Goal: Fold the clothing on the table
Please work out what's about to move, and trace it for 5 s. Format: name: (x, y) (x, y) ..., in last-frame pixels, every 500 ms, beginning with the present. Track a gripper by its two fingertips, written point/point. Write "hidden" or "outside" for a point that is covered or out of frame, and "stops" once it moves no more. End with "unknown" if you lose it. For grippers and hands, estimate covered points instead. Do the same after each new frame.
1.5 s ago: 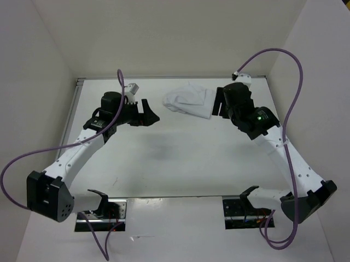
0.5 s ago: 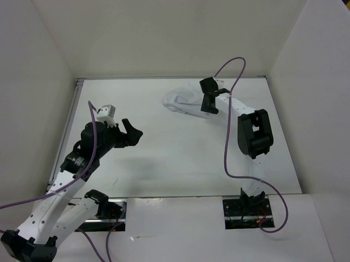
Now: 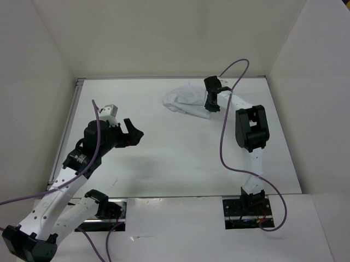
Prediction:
white cloth garment: (190, 101) (196, 106) (203, 111) (199, 118) (191, 127) (184, 135) (183, 135) (183, 134) (184, 131) (187, 124) (190, 116)
robot's left gripper: (126, 134)/(142, 133) (133, 135)/(148, 134) (153, 144)/(156, 144) (159, 143)/(160, 143) (161, 138)/(161, 138) (152, 115)/(158, 114) (155, 118)/(158, 118) (162, 120)/(162, 120) (162, 120)/(162, 120) (161, 121)/(161, 121) (158, 124)/(158, 124)
robot's right gripper: (211, 110)/(212, 111) (199, 81)/(199, 81) (205, 52)/(205, 52) (189, 93)/(196, 94) (183, 123)/(191, 124) (175, 143)/(183, 141) (180, 142)/(180, 142) (177, 137)/(177, 137) (182, 131)/(182, 131) (194, 118)/(194, 118) (217, 91)/(223, 93)

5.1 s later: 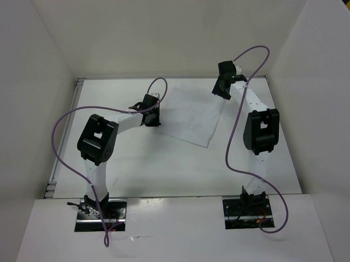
white cloth garment: (191, 115) (188, 117) (185, 118) (183, 120) (181, 120) (181, 120) (181, 118) (182, 123) (186, 134) (187, 135) (184, 124)
robot's left gripper: (158, 125)/(158, 125) (156, 128)/(156, 128) (155, 135)/(155, 135) (151, 139)/(157, 139) (146, 141)/(150, 141) (150, 141)/(154, 140) (156, 140)/(156, 140) (158, 139)/(158, 139) (153, 125)/(153, 125) (161, 113)/(161, 113) (156, 101)/(156, 101)
robot's right gripper: (216, 95)/(223, 97) (214, 132)/(220, 135) (205, 142)/(210, 145) (205, 148)/(205, 148) (205, 147)/(205, 147) (205, 147)/(205, 147) (208, 143)/(208, 143) (213, 134)/(213, 134) (226, 113)/(226, 113) (204, 108)/(204, 108) (210, 97)/(210, 97)

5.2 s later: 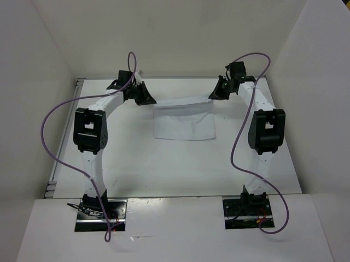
white cloth garment: (184, 118) (184, 123) (184, 126) (184, 127) (185, 128) (185, 129) (185, 129) (185, 129) (184, 128) (181, 128) (178, 129)
robot's left gripper: (156, 102)/(156, 102) (154, 114)/(154, 114) (156, 133)/(156, 133) (158, 139)/(158, 139) (157, 140)/(160, 138) (153, 114)/(162, 112) (158, 116)/(159, 116) (152, 116)/(159, 115) (156, 121)/(156, 121) (153, 119)/(153, 119) (150, 122)/(150, 122)
robot's right gripper: (210, 98)/(210, 98) (214, 114)/(214, 114) (218, 129)/(218, 129) (217, 136)/(217, 136) (216, 135)/(217, 136) (219, 117)/(226, 119) (212, 120)/(218, 121) (210, 121)/(216, 123) (210, 117)/(216, 119) (210, 122)/(217, 124) (205, 128)/(208, 129)

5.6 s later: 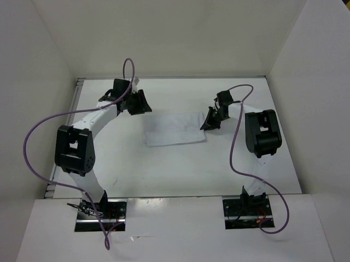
white cloth garment: (174, 129) (174, 129) (178, 130) (183, 130) (183, 130) (181, 131) (176, 135) (172, 138) stops
robot's left gripper: (145, 112)/(152, 111) (172, 122)/(172, 122) (177, 127)/(177, 127) (188, 129)/(188, 129) (155, 106)/(156, 106) (154, 134)/(155, 134) (157, 134)/(158, 134) (157, 135)/(158, 134) (152, 128)/(153, 128) (155, 109)/(155, 109) (162, 144)/(162, 144)
robot's right gripper: (201, 130)/(201, 130) (202, 130)/(202, 130) (204, 130)/(204, 130) (212, 121)/(212, 121) (212, 120)/(212, 120) (205, 118)/(205, 118) (178, 127)/(178, 127) (164, 134)/(164, 134) (155, 138)/(159, 139) (166, 116)/(166, 116) (192, 129)/(192, 129)

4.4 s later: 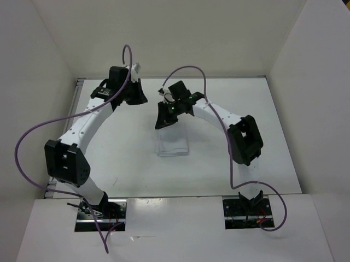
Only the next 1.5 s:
robot's left gripper: (148, 101)/(148, 101) (160, 138)/(160, 138) (162, 146)/(162, 146) (154, 119)/(162, 120)
robot's right gripper: (156, 128)/(157, 128) (186, 125)/(186, 125) (208, 117)/(208, 117) (229, 113)/(232, 115)

